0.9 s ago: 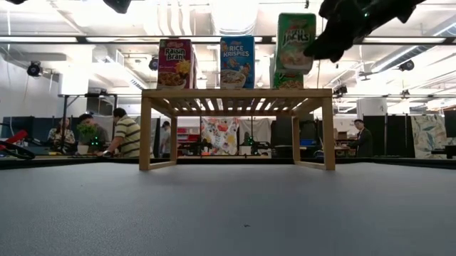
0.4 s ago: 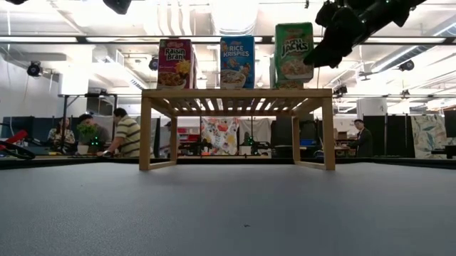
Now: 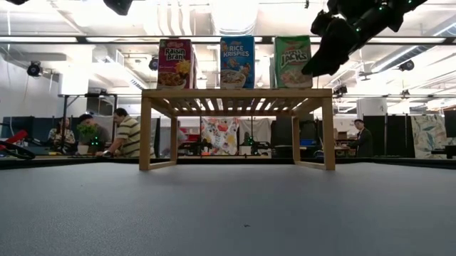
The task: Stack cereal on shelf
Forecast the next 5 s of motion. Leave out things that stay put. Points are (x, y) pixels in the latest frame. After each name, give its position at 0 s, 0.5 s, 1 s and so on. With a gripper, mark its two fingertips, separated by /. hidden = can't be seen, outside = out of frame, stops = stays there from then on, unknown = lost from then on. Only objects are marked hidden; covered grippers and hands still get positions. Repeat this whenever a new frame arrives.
robot's left gripper: outside outside outside outside outside (102, 9)/(102, 9) (100, 23)/(100, 23) (103, 39)/(103, 39) (106, 56)/(106, 56) (106, 59)/(106, 59) (107, 61)/(107, 61)
robot's right gripper: (304, 70)/(302, 75) (309, 66)/(308, 71) (324, 61)/(323, 67) (330, 38)/(328, 46) (333, 49)/(331, 51) outside (365, 31)/(365, 31) (364, 57)/(364, 57) (364, 65)/(364, 65) (364, 72)/(364, 72) (363, 71)/(363, 71)

